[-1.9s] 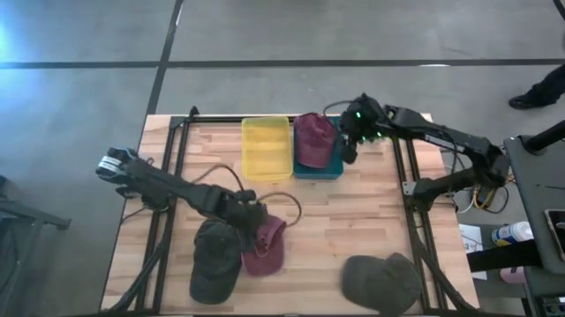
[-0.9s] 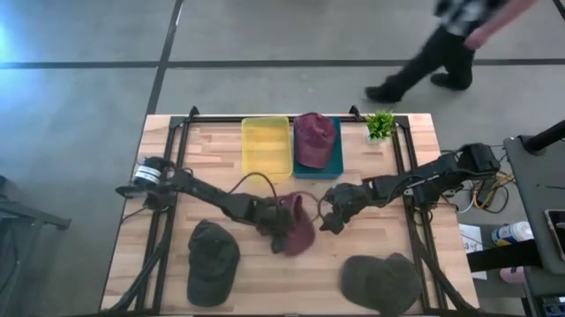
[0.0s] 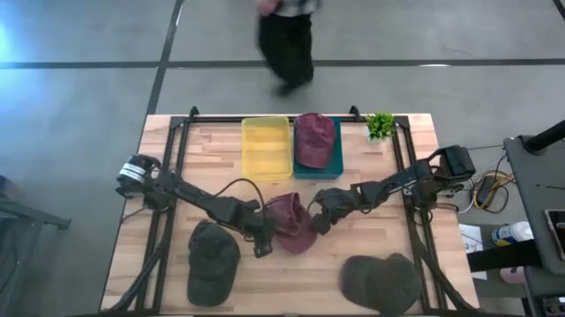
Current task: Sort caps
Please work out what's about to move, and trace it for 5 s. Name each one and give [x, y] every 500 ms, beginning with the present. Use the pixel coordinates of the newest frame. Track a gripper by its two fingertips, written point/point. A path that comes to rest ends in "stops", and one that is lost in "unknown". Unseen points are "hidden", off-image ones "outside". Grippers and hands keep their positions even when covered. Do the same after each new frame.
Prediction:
maroon cap: [292, 223] [291, 222] [304, 180] [311, 186] [309, 207] [317, 214] [320, 219] stops
robot's left gripper: [267, 228]/[271, 240] [274, 231]/[279, 242] [265, 192]/[272, 204] [267, 194]/[274, 206] [269, 210]/[276, 221] [270, 207]/[278, 217] [282, 206]/[291, 213] [281, 213]/[290, 214] [288, 212]/[296, 215] [298, 210]/[304, 213] [279, 210]/[286, 215]
robot's right gripper: [308, 229]/[312, 226] [310, 225]/[310, 225] [330, 180]/[331, 180] [330, 185]/[330, 185] [331, 213]/[331, 210] [339, 233]/[338, 226] [342, 244]/[343, 228] [348, 240]/[354, 230] [339, 233]/[346, 226] [344, 236]/[351, 228] [344, 236]/[350, 228]

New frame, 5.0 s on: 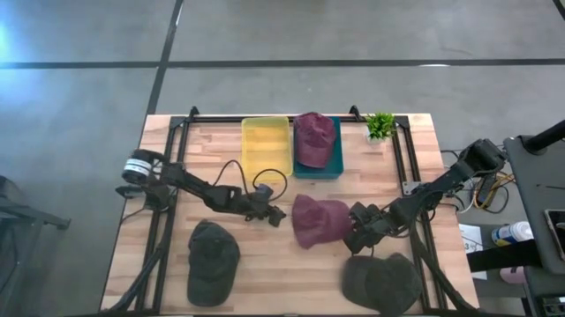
maroon cap: [320, 220] [315, 219] [316, 217] [316, 217] [317, 217] [317, 218] [318, 218] [320, 219] [322, 222] [322, 198] [313, 150]
robot's left gripper: [279, 210]/[286, 215] [279, 206]/[286, 209] [290, 207]/[297, 208] [287, 207]/[293, 210] [287, 205]/[292, 207] [295, 211]/[299, 215] [302, 221]/[305, 225] [310, 215]/[310, 215] [320, 206]/[319, 206] [319, 182]/[318, 182] [311, 145]/[311, 145]
robot's right gripper: [344, 236]/[350, 228] [338, 223]/[344, 216] [339, 225]/[343, 220] [340, 225]/[343, 221] [341, 225]/[344, 221] [341, 225]/[344, 221] [341, 225]/[345, 221] [341, 225]/[345, 221] [341, 223]/[343, 218] [342, 215]/[344, 209] [345, 208]/[348, 203]

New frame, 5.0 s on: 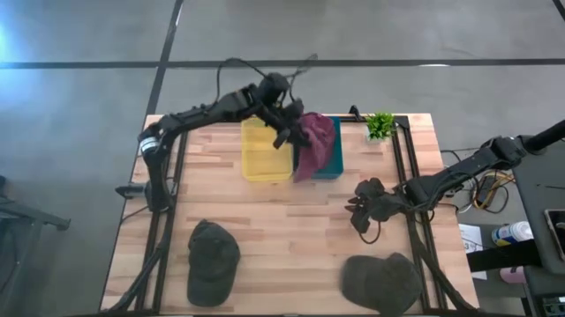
robot's left gripper: [311, 145]/[311, 145] [308, 148]/[308, 149] [311, 138]/[312, 141] [293, 141]/[296, 147] [287, 145]/[291, 151] [285, 150]/[288, 153] [273, 145]/[276, 148] [270, 140]/[274, 141] [266, 138]/[269, 137] [282, 136]/[285, 136] [282, 139]/[286, 139]
robot's right gripper: [345, 208]/[348, 203] [345, 209]/[348, 204] [339, 198]/[343, 194] [331, 171]/[338, 165] [327, 152]/[334, 150] [323, 146]/[330, 143] [320, 141]/[324, 133] [320, 135]/[322, 127] [317, 133]/[319, 124] [332, 146]/[334, 138] [329, 143]/[332, 135]

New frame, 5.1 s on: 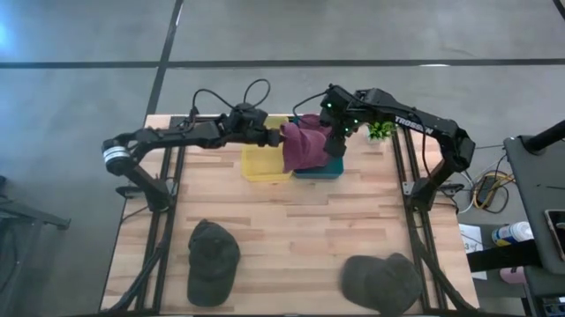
maroon cap: [305, 148] [307, 148] [308, 147] [306, 147] [303, 148] [302, 148] [305, 157] [309, 179] [313, 188] stops
maroon cap: [314, 140] [314, 140] [314, 140] [314, 140] [314, 140] [314, 140] [310, 148] [306, 171] [309, 184] stops
teal bin: [318, 148] [318, 148] [318, 148] [317, 148] [317, 148] [316, 148] [313, 155] [313, 176] [313, 187] stops
yellow bin: [267, 149] [267, 149] [267, 149] [267, 149] [267, 149] [267, 149] [264, 149] [232, 155] stops
robot's left gripper: [283, 138]/[286, 138] [289, 138]/[294, 139] [302, 138]/[302, 138] [303, 137]/[303, 138] [301, 143]/[300, 144] [300, 143]/[300, 144] [301, 147]/[300, 148] [302, 167]/[302, 168] [316, 175]/[316, 176] [323, 185]/[322, 186] [316, 183]/[316, 185]
robot's right gripper: [329, 143]/[332, 135] [329, 143]/[331, 135] [335, 142]/[338, 136] [354, 146]/[356, 142] [347, 162]/[350, 161] [338, 166]/[345, 164] [339, 176]/[342, 175] [347, 175]/[348, 175] [344, 179]/[344, 179] stops

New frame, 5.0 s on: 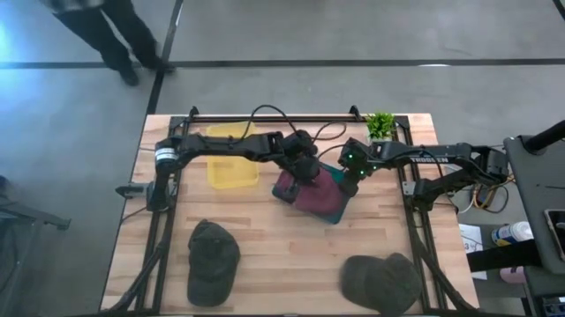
maroon cap: [316, 189] [318, 193] [317, 192] [317, 192] [318, 192] [318, 191] [319, 190] [320, 188] [319, 188] [319, 188] [314, 173]
maroon cap: [309, 188] [311, 192] [311, 191] [312, 191] [313, 189] [314, 188] [315, 188] [315, 187] [314, 187] [318, 187] [314, 172]
teal bin: [313, 189] [314, 194] [314, 194] [314, 194] [314, 194] [315, 194] [316, 193] [317, 191] [317, 191] [321, 191] [311, 177]
robot's left gripper: [316, 183]/[316, 185] [308, 175]/[307, 179] [292, 179]/[291, 184] [295, 195]/[294, 199] [294, 184]/[294, 188] [292, 200]/[291, 205] [300, 198]/[300, 203] [294, 186]/[293, 191] [273, 217]/[273, 221] [294, 189]/[295, 193] [282, 158]/[285, 162]
robot's right gripper: [343, 180]/[343, 180] [340, 183]/[343, 177] [327, 173]/[329, 165] [321, 180]/[322, 175] [325, 176]/[326, 171] [324, 183]/[325, 178] [323, 181]/[324, 176] [330, 179]/[331, 174] [342, 168]/[346, 165] [343, 186]/[345, 182] [344, 179]/[346, 175]

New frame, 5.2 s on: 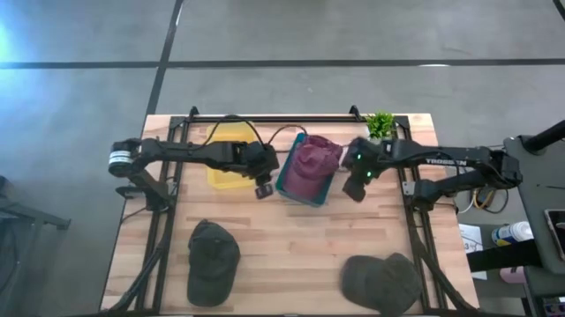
maroon cap: [312, 167] [312, 167] [312, 162] [312, 156] [312, 150] stops
maroon cap: [313, 166] [313, 166] [313, 161] [313, 155] [312, 149] stops
teal bin: [307, 171] [307, 171] [309, 166] [310, 158] [311, 152] stops
robot's left gripper: [271, 172]/[272, 176] [273, 172]/[274, 176] [277, 178]/[277, 182] [284, 179]/[284, 184] [266, 176]/[267, 181] [237, 176]/[238, 181] [248, 179]/[249, 184] [254, 172]/[254, 177] [254, 167]/[255, 171] [253, 165]/[254, 171] [255, 168]/[255, 176]
robot's right gripper: [342, 191]/[344, 187] [319, 217]/[321, 214] [322, 208]/[325, 205] [332, 188]/[336, 185] [333, 185]/[337, 182] [328, 197]/[331, 193] [326, 205]/[331, 197] stops

